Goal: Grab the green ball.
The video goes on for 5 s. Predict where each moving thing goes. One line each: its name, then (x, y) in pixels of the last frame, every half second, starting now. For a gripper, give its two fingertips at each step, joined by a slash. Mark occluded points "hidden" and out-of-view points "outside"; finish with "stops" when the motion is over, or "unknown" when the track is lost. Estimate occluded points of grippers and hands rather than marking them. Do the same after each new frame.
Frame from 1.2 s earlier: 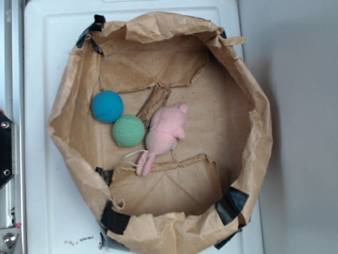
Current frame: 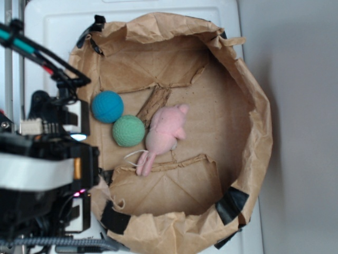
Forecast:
robot gripper: (79, 138)/(79, 192) (92, 124)/(94, 178) (104, 110)/(109, 164) (114, 99)/(121, 152) (114, 99)/(121, 154) (120, 94)/(127, 152) (136, 90)/(142, 142) (135, 100)/(135, 148) (120, 106)/(118, 154) (102, 112)/(98, 160) (103, 114)/(99, 161)

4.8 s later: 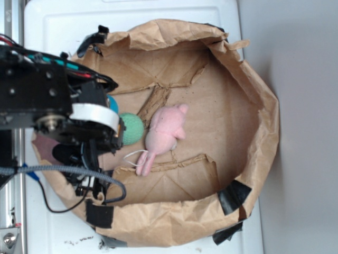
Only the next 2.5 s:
robot gripper: (91, 115)/(87, 163) (123, 112)/(117, 159) (150, 107)/(143, 152) (143, 107)/(134, 151) (136, 106)/(126, 149) (130, 106)/(118, 147)

